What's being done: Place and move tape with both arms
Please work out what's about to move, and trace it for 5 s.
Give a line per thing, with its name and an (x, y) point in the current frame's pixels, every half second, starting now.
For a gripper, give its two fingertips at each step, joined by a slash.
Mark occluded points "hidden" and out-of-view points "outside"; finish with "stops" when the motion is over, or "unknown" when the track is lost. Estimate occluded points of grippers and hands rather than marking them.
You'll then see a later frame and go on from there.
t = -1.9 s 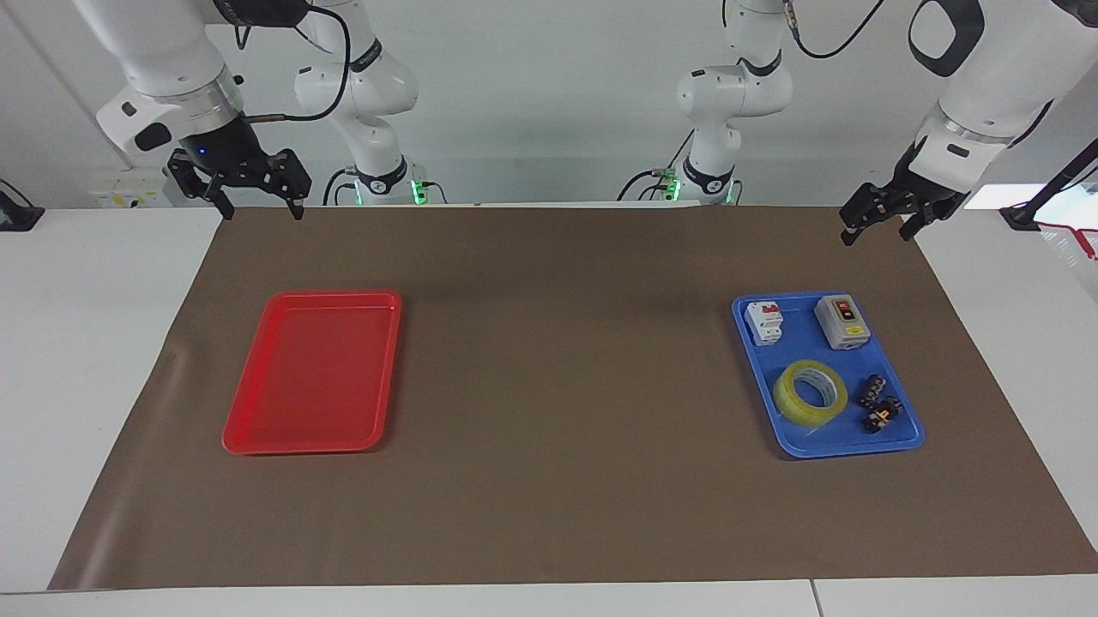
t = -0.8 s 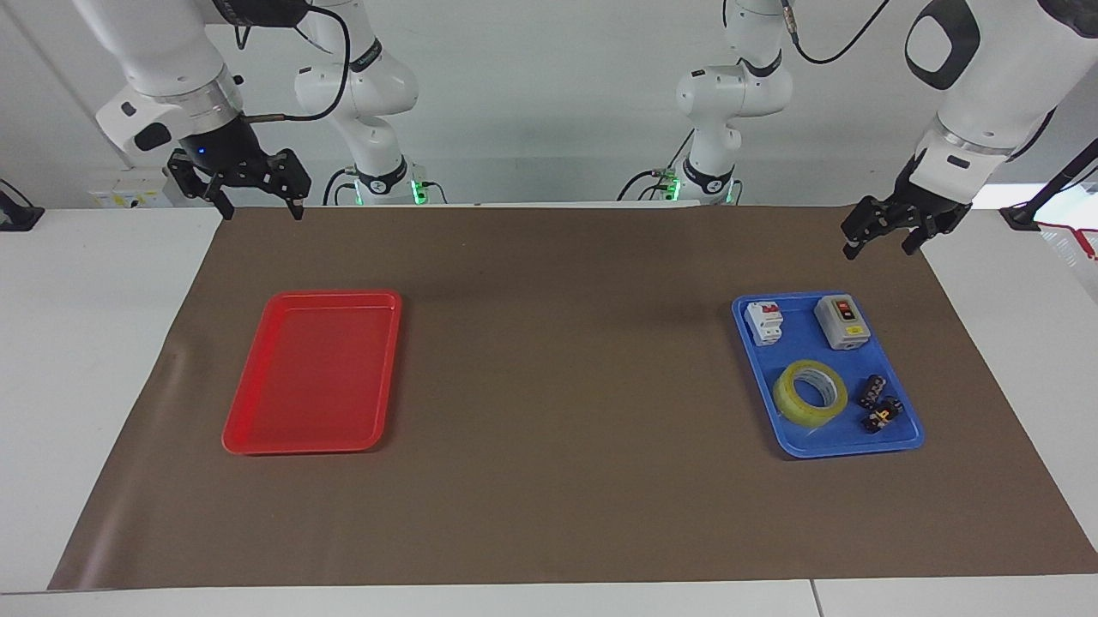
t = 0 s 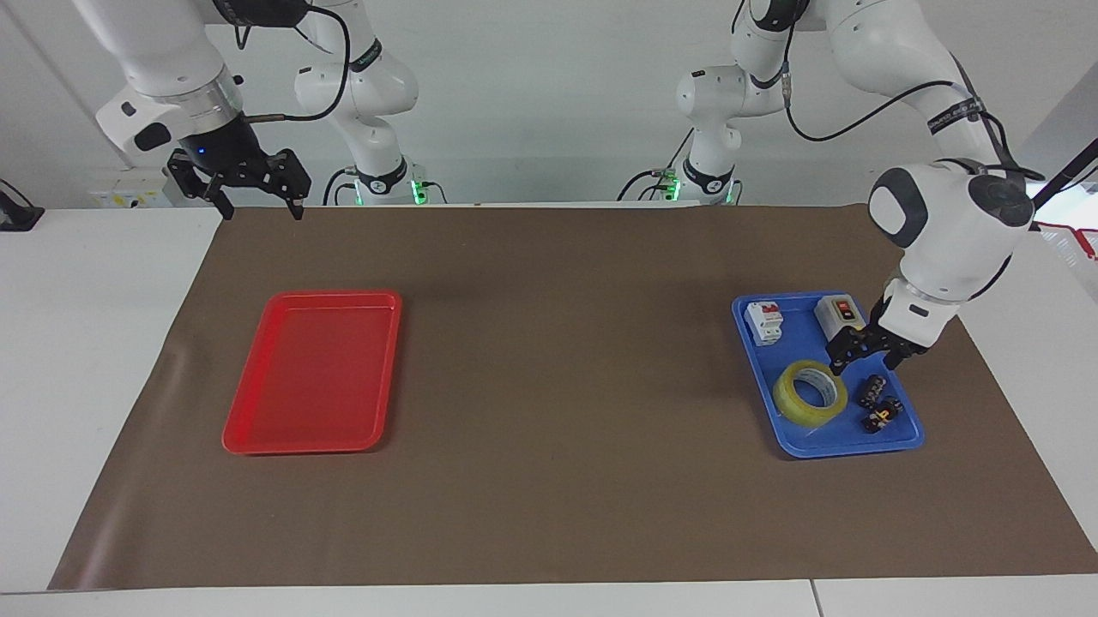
yellow tape roll: (810, 392) (810, 392) (810, 392) (807, 376) (743, 366) (634, 361) (569, 365) (560, 366) stops
robot's left gripper: (841, 368)/(891, 363) (830, 384)/(876, 378) (817, 390)/(858, 385) (830, 383)/(840, 382) (775, 361)/(785, 359) (644, 354)/(654, 351) (586, 363)/(596, 361) (576, 362)/(586, 360) (578, 356)/(618, 347) (692, 327)/(741, 317) (797, 281)/(848, 274)
robot's right gripper: (231, 213)/(296, 214) (231, 213)/(296, 214) (231, 213)/(296, 214) (231, 213)/(296, 214) (231, 213)/(296, 214) (231, 213)/(296, 214) (231, 213)/(296, 214) (231, 213)/(296, 214) (232, 214)/(297, 214) (282, 237)/(346, 234) (431, 305)/(488, 301)

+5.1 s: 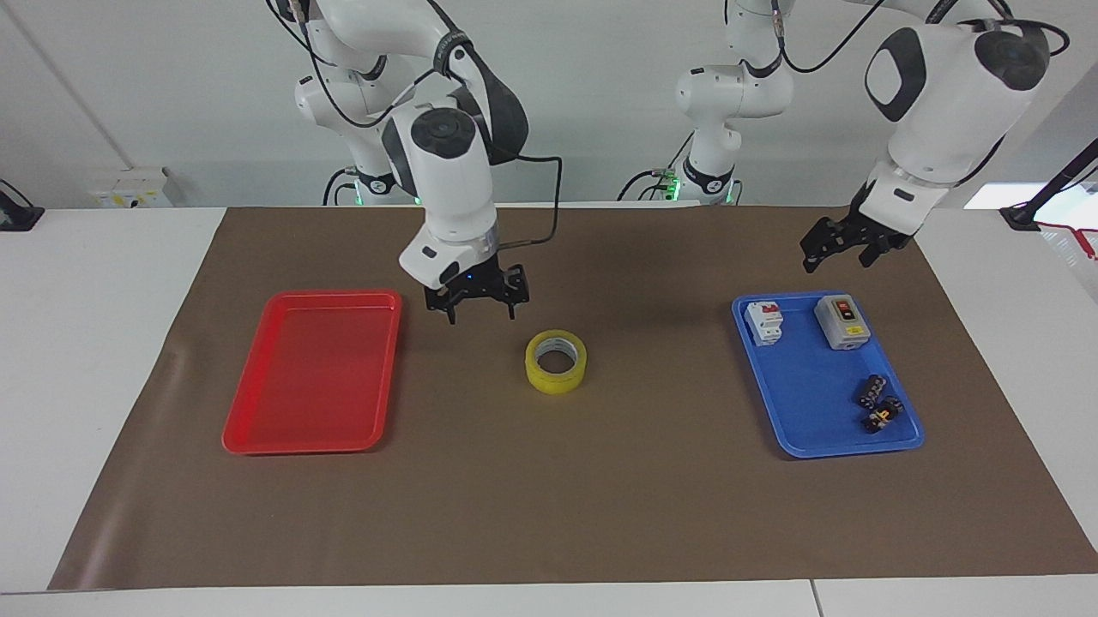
yellow tape roll: (556, 362) (556, 362) (556, 362) (554, 362) (547, 350) (423, 340) (336, 355) (326, 361) stops
robot's left gripper: (815, 266)/(867, 259) (844, 230)/(898, 224) stops
robot's right gripper: (455, 320)/(509, 316) (512, 363)/(560, 359) (509, 369)/(554, 359) (520, 370)/(542, 364) (516, 361)/(527, 358) (384, 353)/(397, 350) (296, 377)/(309, 372) (294, 377)/(306, 373) (289, 381)/(311, 374) (262, 355)/(319, 349) (237, 280)/(297, 284)

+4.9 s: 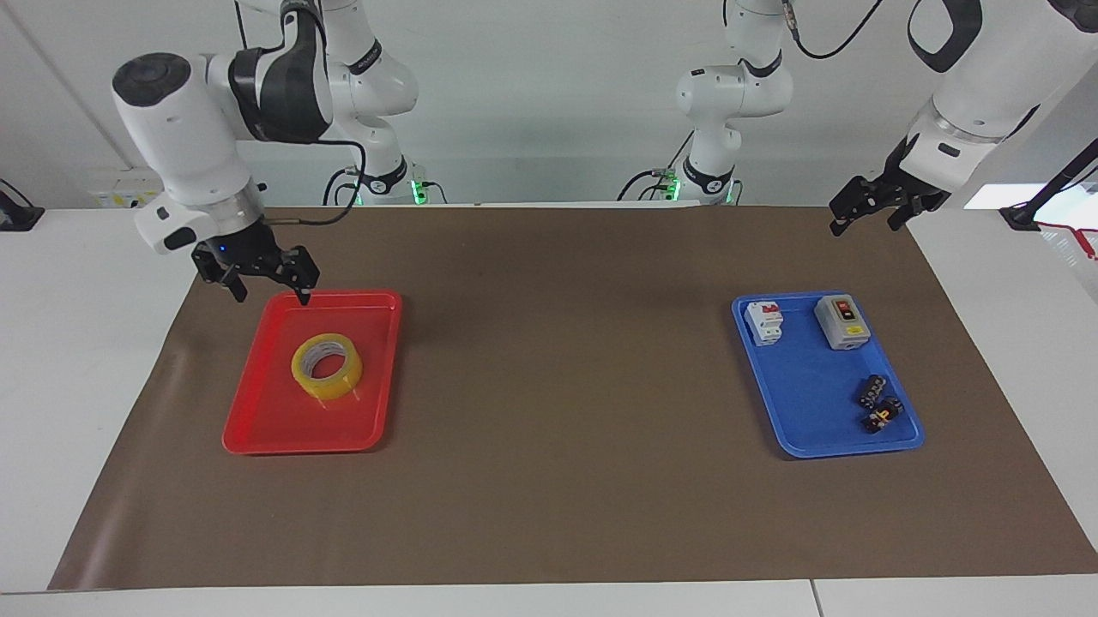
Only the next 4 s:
robot's right gripper: (244, 298)/(303, 302) (220, 221)/(280, 230) (225, 217)/(285, 227) (239, 217)/(301, 225) stops

